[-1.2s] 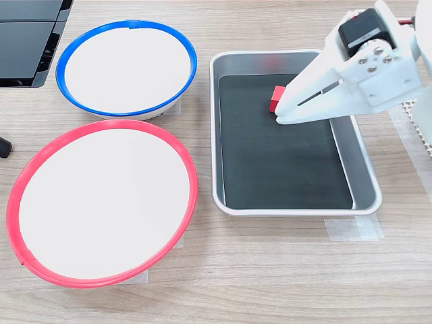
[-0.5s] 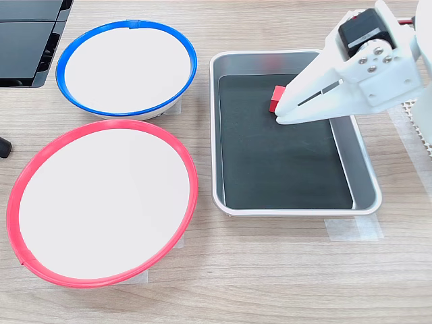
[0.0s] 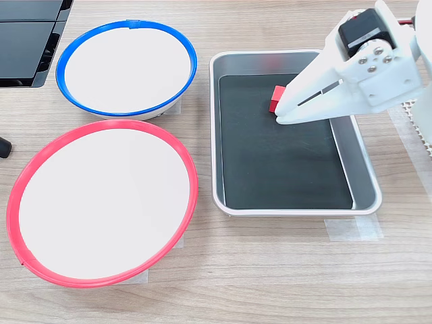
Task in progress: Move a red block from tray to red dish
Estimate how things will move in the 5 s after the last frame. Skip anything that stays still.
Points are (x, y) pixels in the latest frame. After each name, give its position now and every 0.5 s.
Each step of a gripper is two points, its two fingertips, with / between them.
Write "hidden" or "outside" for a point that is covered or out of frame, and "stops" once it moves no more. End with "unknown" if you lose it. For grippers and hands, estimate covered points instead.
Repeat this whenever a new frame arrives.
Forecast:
red block: (282, 101) (282, 101) (282, 101) (281, 101) (244, 78) (185, 104) (125, 172) (101, 199) stops
white robot gripper: (276, 113)/(277, 122) (283, 84)/(300, 94) (275, 77)/(301, 88) (267, 92)/(293, 100) (225, 78)/(258, 87) (163, 73)/(204, 80) (104, 89)/(152, 91) (160, 68)/(178, 74) (257, 101)/(258, 110) (276, 117)/(277, 124) (276, 117)/(277, 124)

